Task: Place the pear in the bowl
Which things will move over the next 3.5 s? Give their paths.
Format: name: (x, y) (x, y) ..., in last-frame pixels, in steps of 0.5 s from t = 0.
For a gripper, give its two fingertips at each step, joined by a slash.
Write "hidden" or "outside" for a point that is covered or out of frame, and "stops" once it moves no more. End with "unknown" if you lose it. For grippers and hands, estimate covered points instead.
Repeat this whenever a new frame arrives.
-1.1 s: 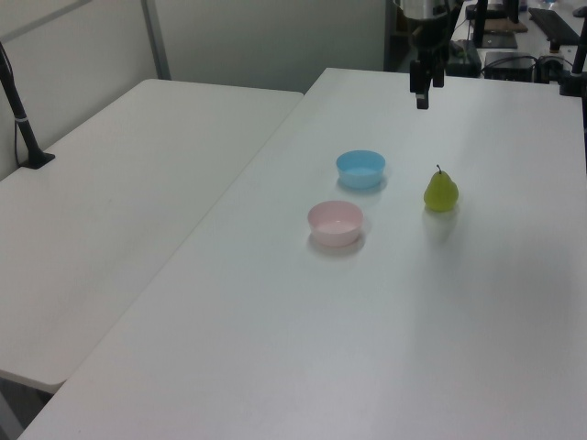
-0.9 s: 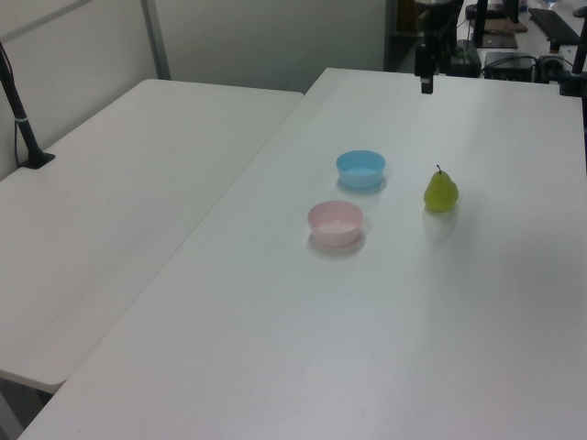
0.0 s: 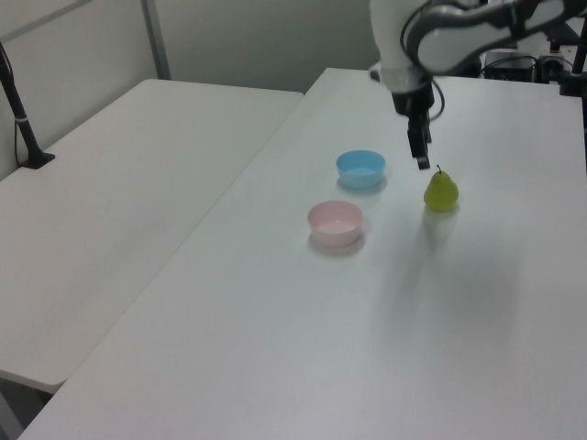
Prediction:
green pear: (441, 192) (441, 192) (439, 191) (396, 163) (353, 186) (337, 219) stops
gripper: (426, 143)/(424, 166) (440, 177)/(446, 202) (437, 185)/(443, 207) (395, 150)/(395, 168) (345, 184)/(339, 204) (340, 211)/(333, 234) (365, 142)/(356, 165) (442, 84)/(429, 103)

